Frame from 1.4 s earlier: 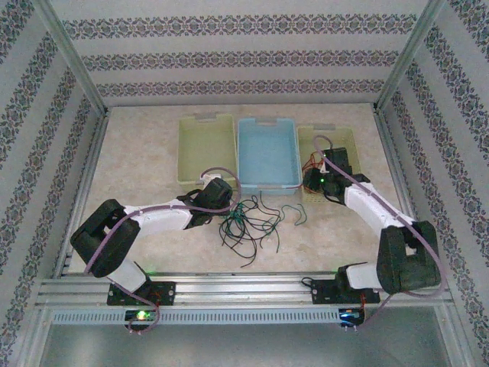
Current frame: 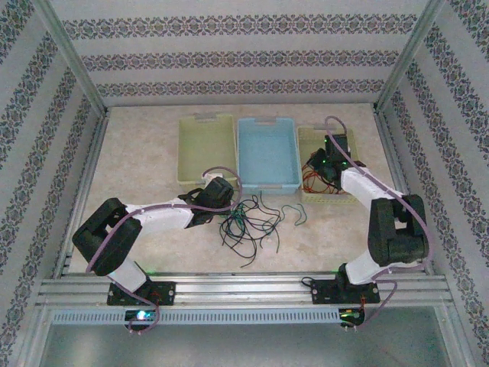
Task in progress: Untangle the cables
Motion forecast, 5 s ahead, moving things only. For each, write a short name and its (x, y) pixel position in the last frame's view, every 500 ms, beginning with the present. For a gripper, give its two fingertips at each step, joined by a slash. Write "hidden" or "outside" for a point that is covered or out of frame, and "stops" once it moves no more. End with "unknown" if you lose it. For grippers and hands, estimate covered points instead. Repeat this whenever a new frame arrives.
green cable: (284, 219) (284, 219) (284, 219) (283, 219) (284, 218) (307, 214) (302, 216) (294, 203) (284, 180) (276, 172) (267, 164)
black cable: (262, 218) (262, 218) (262, 218) (262, 218) (266, 217) (281, 216) (285, 220) stops
robot's left gripper: (222, 201)/(222, 201) (222, 201)/(222, 201) (222, 201)/(222, 201) (222, 201)/(222, 201) (220, 201)/(220, 201) (215, 202)/(215, 202) (216, 201)/(216, 201) (221, 201)/(221, 201) (221, 201)/(222, 201) (218, 194)/(230, 194) (215, 197)/(225, 197)
robot's right gripper: (316, 163)/(316, 163) (326, 153)/(334, 159) (306, 188)/(317, 192) (297, 213)/(307, 216) (308, 216)/(308, 216) (353, 219)/(354, 219) (343, 214)/(343, 214) (314, 224)/(314, 224) (309, 181)/(309, 181) (279, 148)/(288, 154) (262, 169)/(274, 171)

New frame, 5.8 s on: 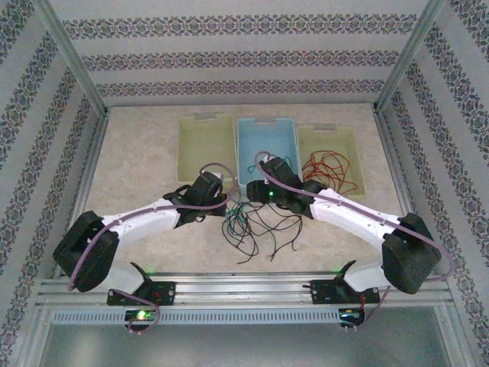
green cable: (236, 210) (231, 208) (232, 199) (230, 179) (233, 178) (258, 170) (253, 175) (250, 176) (250, 175) stops
green cable: (235, 215) (229, 214) (227, 204) (212, 201) (216, 206) stops
green cable: (241, 219) (235, 220) (246, 217) (251, 217) stops
green cable: (240, 221) (236, 222) (249, 219) (257, 219) (262, 220) stops
black cable: (240, 231) (220, 238) (226, 232) (232, 226) stops
black cable: (262, 226) (255, 237) (265, 239) (273, 240) (277, 239) stops
black cable: (287, 222) (287, 228) (290, 231) (295, 230) (301, 229) stops
robot's left gripper: (222, 202)/(222, 202) (221, 196)/(221, 196) (218, 186)/(218, 186) (207, 147)/(207, 147) (217, 155)/(217, 155) (241, 137)/(247, 136) (222, 136)/(247, 133) (192, 194)/(218, 192) (193, 194)/(219, 191) stops
robot's right gripper: (250, 190)/(263, 189) (246, 218)/(250, 217) (264, 223)/(264, 223) (270, 225)/(270, 225) (274, 207)/(285, 207) (291, 188)/(303, 190) (278, 190)/(291, 191) (260, 195)/(273, 195) (258, 195)/(271, 194) (253, 197)/(264, 196) (253, 198)/(254, 198)

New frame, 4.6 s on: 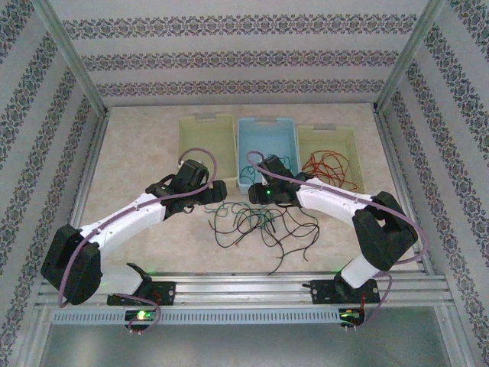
green cable: (248, 174) (249, 170) (251, 164) (253, 157) stops
green cable: (216, 206) (216, 206) (216, 206) (217, 206) (219, 201) (224, 188) (235, 175) (257, 170) (258, 175) stops
green cable: (253, 218) (253, 218) (253, 218) (253, 218) (253, 218) (253, 218) (253, 218) (253, 218) (253, 218) (253, 216) (259, 208)
green cable: (262, 220) (262, 220) (262, 220) (262, 220) (262, 220) (262, 220) (262, 220) (262, 220) (261, 220) (257, 218) (256, 211)
black cable: (280, 239) (280, 239) (280, 239) (280, 239) (280, 239) (280, 239) (280, 239) (280, 239) (278, 239) (272, 238) (274, 228)
robot's left gripper: (195, 194)/(221, 190) (196, 194)/(222, 190) (196, 196)/(221, 193) (199, 202)/(218, 200) (201, 205)/(213, 205) (209, 199)/(209, 199) (227, 164)/(227, 164) (234, 160)/(256, 160) (208, 201)/(231, 206) (213, 207)/(235, 213) (222, 207)/(242, 213)
robot's right gripper: (253, 196)/(263, 195) (253, 198)/(253, 198) (261, 163)/(261, 163) (264, 166)/(273, 167) (274, 174)/(284, 175) (274, 178)/(283, 180) (280, 176)/(289, 177) (259, 197)/(268, 196) (255, 214)/(265, 212) (259, 209)/(259, 209) (272, 196)/(272, 196)

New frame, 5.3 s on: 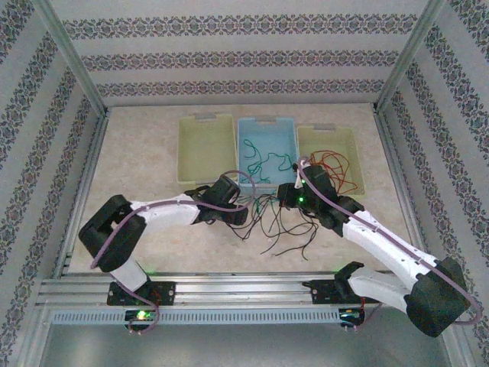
green cable: (264, 204) (267, 205) (270, 204) (278, 206) (274, 206) (277, 204) (278, 196) (279, 198) (286, 200) (296, 196) (306, 191)
black cable: (277, 225) (281, 228) (281, 227) (290, 222) (285, 225) (281, 226) (280, 221) (277, 217) stops
robot's left gripper: (221, 208)/(242, 214) (251, 206)/(268, 218) (260, 212)/(261, 212) (245, 209)/(252, 212) (249, 205)/(263, 214) (269, 205)/(281, 214) (278, 203)/(278, 203) (261, 206)/(261, 207) (260, 206)/(260, 206) (241, 211)/(249, 216) (237, 209)/(253, 217)
robot's right gripper: (279, 190)/(279, 190) (273, 199)/(273, 199) (280, 194)/(280, 194) (299, 194)/(299, 194) (282, 197)/(282, 197) (277, 193)/(277, 193) (288, 190)/(288, 190) (307, 196)/(307, 196) (318, 196)/(318, 196) (346, 192)/(346, 192) (360, 181)/(360, 181)

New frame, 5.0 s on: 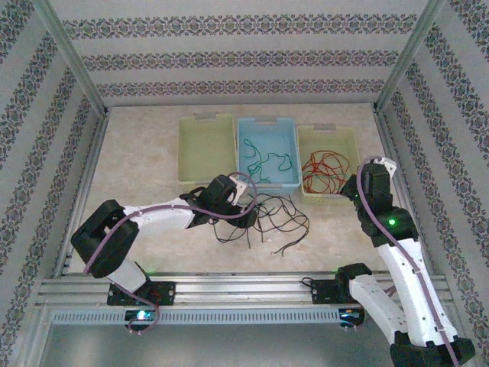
green cable: (307, 190) (281, 161) (274, 166) stops
black cable: (236, 222) (236, 222) (236, 222) (236, 223) (236, 225) (238, 227) (239, 229) (240, 230) (239, 231) (237, 234) (237, 235)
robot's left gripper: (236, 208)/(253, 217) (211, 181)/(238, 185) (217, 192)/(240, 198) (201, 189)/(227, 191) (207, 195)/(231, 199) (229, 199)/(249, 207) (237, 195)/(256, 202) (240, 198)/(256, 203) (238, 205)/(250, 208) (242, 205)/(242, 205) (243, 201)/(243, 201)
robot's right gripper: (359, 180)/(359, 180) (311, 151)/(311, 151) (289, 149)/(299, 154) (245, 197)/(257, 195) (258, 214)/(268, 212) (282, 223)/(290, 222) (281, 220)/(289, 220) (281, 220)/(289, 220) (281, 219)/(289, 219) (276, 220)/(285, 220) (249, 215)/(262, 211)

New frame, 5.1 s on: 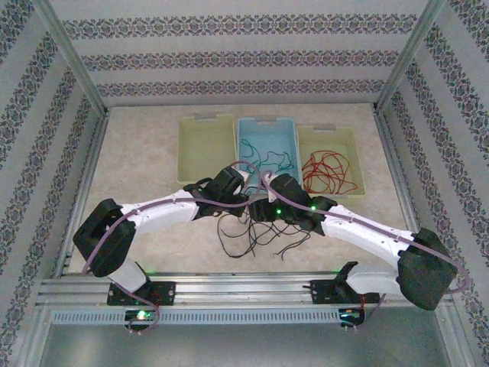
green cable: (248, 203) (247, 204) (247, 204) (247, 204) (249, 203) (257, 201) (270, 198) (275, 192) (276, 180) (278, 169) (286, 162)
robot's left gripper: (243, 203)/(243, 203) (244, 204)/(244, 204) (240, 204)/(240, 204) (240, 204)/(240, 204) (240, 204)/(240, 204) (241, 206)/(241, 206) (238, 202)/(255, 210) (239, 203)/(255, 210) (240, 206)/(256, 213) (249, 199)/(265, 209) (269, 202)/(270, 203)
robot's right gripper: (251, 209)/(264, 206) (262, 201)/(262, 201) (286, 212)/(291, 213) (248, 217)/(256, 214) (248, 217)/(248, 217) (287, 205)/(287, 205) (300, 205)/(300, 205) (296, 203)/(296, 203) (299, 178)/(299, 178) (301, 168)/(301, 168) (305, 166)/(305, 167)

